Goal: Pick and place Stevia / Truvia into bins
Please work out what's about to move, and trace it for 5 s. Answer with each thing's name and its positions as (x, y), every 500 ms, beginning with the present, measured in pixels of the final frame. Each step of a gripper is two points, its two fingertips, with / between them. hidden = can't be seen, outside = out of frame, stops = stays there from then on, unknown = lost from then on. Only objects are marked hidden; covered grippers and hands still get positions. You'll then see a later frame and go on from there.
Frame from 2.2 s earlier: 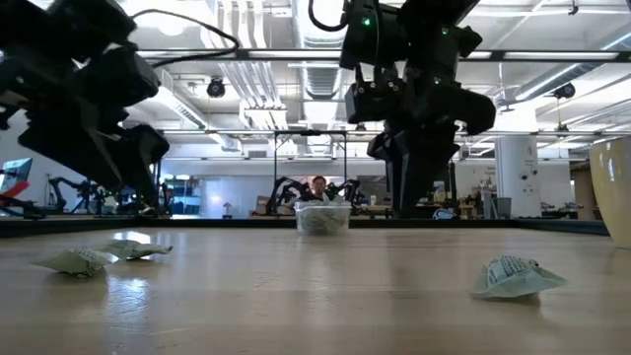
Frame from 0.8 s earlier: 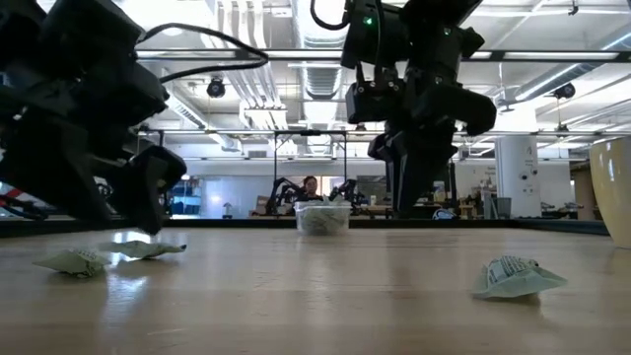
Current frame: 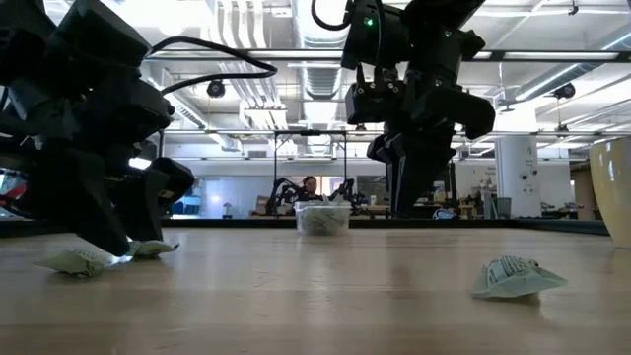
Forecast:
green sweetener packet: (144, 248) (200, 217) (285, 172) (306, 168) (321, 200) stops
robot's left gripper: (149, 252)/(121, 253) (195, 223)/(195, 223) (276, 173)/(276, 174) (299, 156)/(299, 157) (318, 192)/(318, 192) (315, 191)/(316, 192) (297, 177)/(297, 178) (243, 162)/(222, 154) (218, 146)/(192, 137) (216, 148)/(190, 139) (214, 152)/(188, 143)
robot's right gripper: (401, 211)/(398, 211) (399, 210)/(395, 211) (394, 209)/(391, 209) (392, 208)/(388, 209) (391, 211)/(387, 211) (391, 212)/(387, 212) (396, 216)/(392, 216) (411, 208)/(405, 211) (471, 180)/(453, 190) (508, 218)/(476, 223) (528, 249)/(472, 249)

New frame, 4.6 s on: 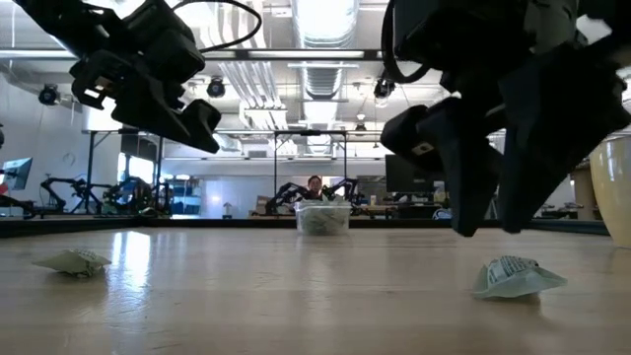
green sweetener packet: (517, 278) (517, 278) (505, 271) (472, 263) (380, 201) (309, 155) (318, 176) (317, 185) (317, 189) (318, 193) (320, 196)
robot's right gripper: (504, 227)/(469, 230) (533, 250)/(473, 250) (532, 271)/(481, 267) (491, 272)/(475, 270) (388, 208)/(388, 208) (318, 157)/(318, 157) (327, 180)/(327, 179) (322, 185)/(322, 185) (326, 192)/(326, 192) (327, 196)/(327, 196) (331, 199)/(331, 199)

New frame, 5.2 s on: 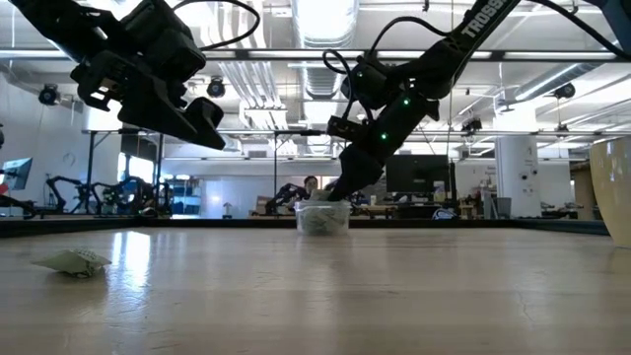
green sweetener packet: (74, 262) (74, 262) (74, 262) (74, 262) (74, 262) (74, 262) (74, 262) (77, 261) (119, 246) (188, 223) (257, 200)
robot's left gripper: (221, 146)/(197, 138) (221, 146)/(197, 138) (221, 146)/(196, 138) (220, 147)/(196, 138) (208, 154)/(176, 140) (157, 237)/(105, 222) (115, 256)/(25, 240) (119, 278)/(28, 271) (103, 280)/(68, 278) (154, 252)/(148, 253) (264, 201)/(262, 203)
robot's right gripper: (332, 200)/(332, 200) (331, 203)/(332, 202) (324, 193)/(326, 191) (333, 175)/(334, 174) (360, 130)/(357, 131) (390, 128)/(385, 130) (392, 134)/(387, 135) (395, 138)/(390, 140) stops

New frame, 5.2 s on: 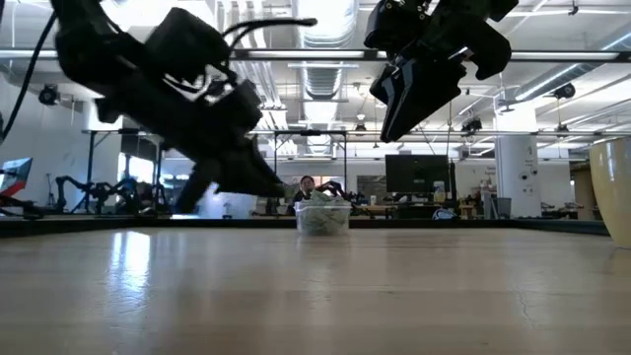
green sweetener packet: (285, 190) (314, 162) (319, 171) (324, 181) (328, 189) (328, 193) stops
robot's left gripper: (282, 193)/(281, 195) (308, 165)/(308, 166) (321, 141)/(322, 142) (329, 180)/(329, 181) (323, 189)/(323, 189) (322, 189)/(323, 189) (300, 177)/(299, 174) (238, 163)/(229, 155) (130, 204)/(114, 193) (35, 223)/(11, 214) (9, 219)/outside

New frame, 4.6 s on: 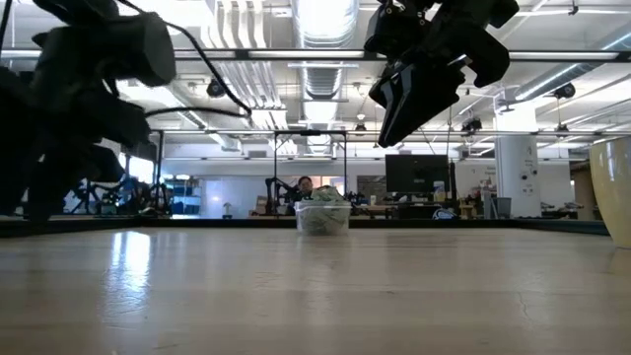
green sweetener packet: hidden hidden hidden hidden hidden hidden hidden (85, 204) (238, 131) (310, 133) (321, 164)
robot's left gripper: (31, 221)/(4, 212) (11, 218)/outside outside outside outside outside outside (77, 202)/(75, 203) (235, 132)/(235, 133) (305, 133)/(305, 133) (340, 172)/(340, 172)

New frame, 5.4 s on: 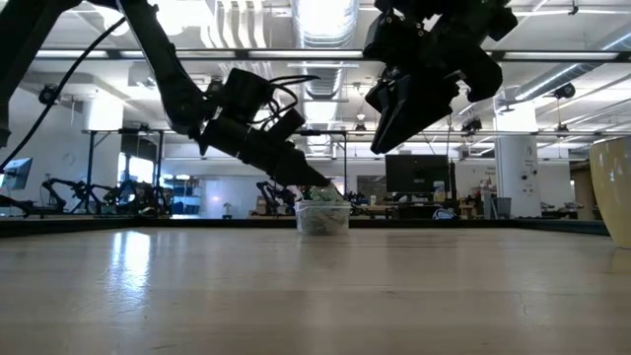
robot's left gripper: (328, 184)/(328, 184) (326, 187)/(327, 187) (324, 196)/(327, 196) (322, 198)/(326, 198) (324, 184)/(328, 183) (309, 138)/(309, 136) (264, 91)/(262, 89) (242, 102)/(240, 99) (211, 101)/(207, 96) (205, 114)/(201, 109) (203, 106)/(199, 100)
robot's right gripper: (381, 150)/(377, 151) (380, 150)/(375, 151) (379, 150)/(375, 151) (379, 150)/(374, 150) (380, 150)/(375, 151) (358, 116)/(354, 117) (361, 62)/(359, 63) (417, 70)/(416, 72) (463, 85)/(460, 88) (486, 77)/(481, 81) (487, 81)/(482, 84)

